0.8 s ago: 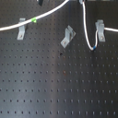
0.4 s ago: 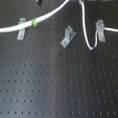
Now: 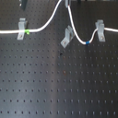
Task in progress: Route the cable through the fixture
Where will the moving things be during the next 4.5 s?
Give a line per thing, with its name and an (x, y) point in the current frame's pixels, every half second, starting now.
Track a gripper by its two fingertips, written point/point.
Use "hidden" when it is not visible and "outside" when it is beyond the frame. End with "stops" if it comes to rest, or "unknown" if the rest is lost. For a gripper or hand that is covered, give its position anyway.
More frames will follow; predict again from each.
white cable: (59, 4) (63, 9) (65, 13) (64, 15) (63, 17) (62, 19) (62, 16) (62, 13) (61, 14) (60, 14)
robot gripper: (67, 8)/(70, 6) (69, 17)/(71, 15) (69, 23)/(71, 21) (68, 24)/(70, 23) (66, 25)/(69, 24) (65, 27)/(68, 25) (65, 24)/(67, 22) (64, 21)/(66, 19) (63, 21)/(65, 20) (61, 21)/(63, 20)

